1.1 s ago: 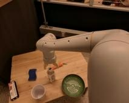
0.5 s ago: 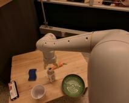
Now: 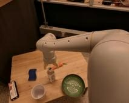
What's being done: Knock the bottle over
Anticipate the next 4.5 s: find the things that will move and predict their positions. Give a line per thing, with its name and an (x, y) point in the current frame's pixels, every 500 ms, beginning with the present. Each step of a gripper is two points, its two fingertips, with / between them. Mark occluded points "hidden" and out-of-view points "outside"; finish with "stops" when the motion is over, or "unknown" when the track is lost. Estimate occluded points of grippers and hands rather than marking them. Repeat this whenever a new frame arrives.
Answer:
small clear bottle with dark cap: (51, 75) (51, 75) (51, 75) (51, 75) (51, 75) (51, 75) (51, 75) (51, 75) (51, 74) (49, 69)
robot's right gripper: (45, 67)/(58, 66) (45, 67)/(58, 66) (45, 67)/(58, 66) (44, 69)/(55, 68) (48, 75)/(50, 75) (50, 78)/(51, 77) (49, 76)/(50, 76) (49, 76)/(50, 76) (49, 74)/(50, 73) (46, 67)/(47, 67)

